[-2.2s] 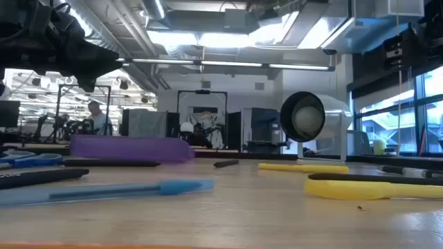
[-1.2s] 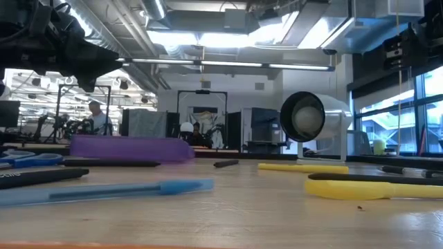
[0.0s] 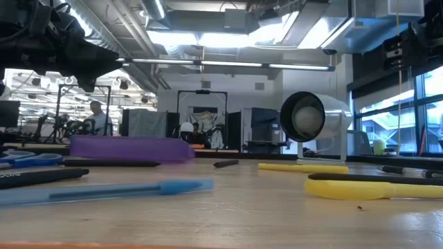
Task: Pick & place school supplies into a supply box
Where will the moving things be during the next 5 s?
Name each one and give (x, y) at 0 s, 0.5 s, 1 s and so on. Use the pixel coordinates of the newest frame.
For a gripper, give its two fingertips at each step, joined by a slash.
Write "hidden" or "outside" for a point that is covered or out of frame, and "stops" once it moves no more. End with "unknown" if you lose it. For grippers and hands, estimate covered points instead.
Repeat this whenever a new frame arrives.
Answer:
robot's left gripper: (121, 64)/(118, 57) (121, 64)/(118, 57) (121, 64)/(118, 57) (122, 64)/(118, 57) (121, 23)/(117, 15) (133, 37)/(126, 32) (137, 39)/(131, 32) (139, 39)/(129, 29) (142, 42)/(127, 31) (113, 94)/(94, 92) (77, 123)/(53, 122)
robot's right gripper: outside/(414, 27) outside/(414, 27) outside/(414, 27) outside/(413, 29) (396, 34)/(368, 53) (388, 35)/(364, 55) (388, 35)/(364, 55) (385, 36)/(362, 56) stops

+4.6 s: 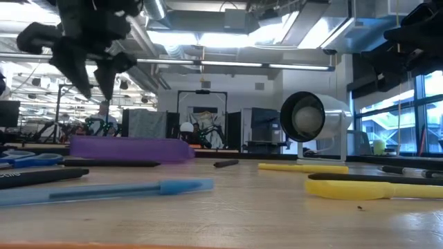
blue-handled scissors: (22, 160) (22, 160) (22, 160) (24, 161) (25, 162) (27, 163) (28, 158) (43, 143) (118, 101) (125, 127) (119, 148)
robot's left gripper: (107, 101)/(88, 99) (73, 128)/(47, 127) (57, 146)/(31, 142) (44, 157)/(18, 153) (45, 166)/(20, 164) (46, 169)/(22, 168) (40, 169)/(29, 168) (48, 147)/(36, 147) (125, 97)/(123, 96) (106, 132)/(105, 131) (97, 146)/(97, 145)

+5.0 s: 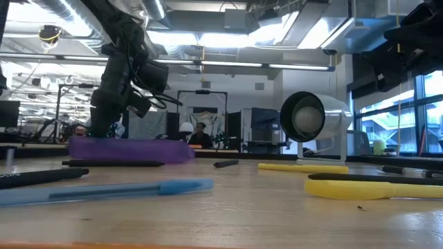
black pen: (113, 163) (113, 163) (113, 163) (113, 163) (113, 163) (113, 163) (113, 163) (115, 161) (119, 143) (122, 127) (122, 138)
robot's left gripper: (97, 146)/(97, 145) (97, 147)/(96, 146) (112, 114)/(112, 110) (107, 107)/(102, 103) (98, 139)/(93, 138) (94, 155)/(90, 156) (84, 166)/(80, 167) (84, 164)/(82, 164) (96, 135)/(94, 135) (104, 113)/(103, 113) (108, 137)/(108, 137)

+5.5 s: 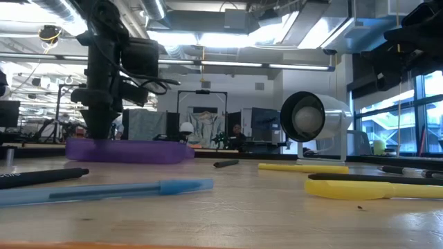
robot's left gripper: (102, 147)/(101, 147) (119, 120)/(118, 119) (155, 77)/(153, 73) (161, 72)/(159, 67) (161, 71)/(160, 66) (158, 76)/(156, 72) stops
robot's right gripper: (385, 37)/(362, 56) (386, 29)/(362, 50) outside/(356, 16) outside/(305, 9) (246, 58)/(240, 59) (231, 145)/(224, 140) (227, 156)/(219, 151) (227, 168)/(220, 163) (229, 169)/(228, 168) (229, 169)/(228, 169) (225, 166)/(225, 167)

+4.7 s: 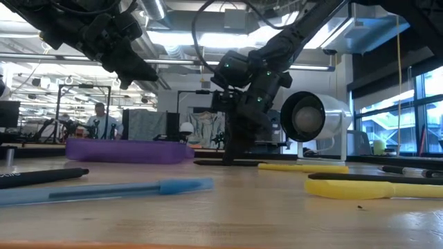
black pen: (230, 163) (229, 157) (223, 119) (226, 53) (222, 12) (209, 12) (200, 17) (196, 17) (195, 35) (176, 95) (141, 110)
robot's left gripper: (157, 78)/(155, 74) (157, 78)/(155, 74) (159, 74)/(157, 70) (190, 52)/(186, 45) (209, 37)/(205, 26) (211, 33)/(208, 20) (211, 22)/(207, 12) (210, 23)/(209, 21) (211, 41)/(211, 40) (176, 110)/(176, 109) (126, 123)/(126, 123)
robot's right gripper: (226, 168)/(226, 168) (226, 159)/(226, 159) (215, 116)/(215, 117) (211, 30)/(211, 33) outside outside (185, 4)/(185, 7) (185, 4)/(185, 7) (222, 4)/(222, 12) (261, 44)/(260, 53) (284, 81)/(282, 88)

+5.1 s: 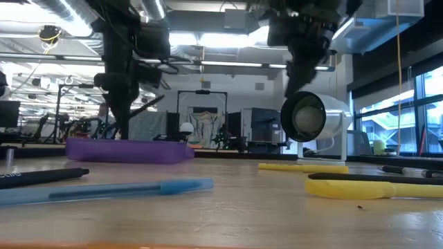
black pen: (134, 113) (132, 130) hidden hidden hidden hidden hidden hidden hidden hidden hidden
robot's left gripper: (124, 129)/(124, 129) (106, 151)/(105, 152) (108, 139)/(104, 140) (93, 93)/(98, 91) (22, 80)/(33, 81) outside outside outside outside outside outside
robot's right gripper: (288, 91)/(287, 97) (301, 116)/(300, 121) (299, 115)/(298, 121) (299, 115)/(296, 120) (291, 112)/(287, 115) (288, 110)/(283, 113) stops

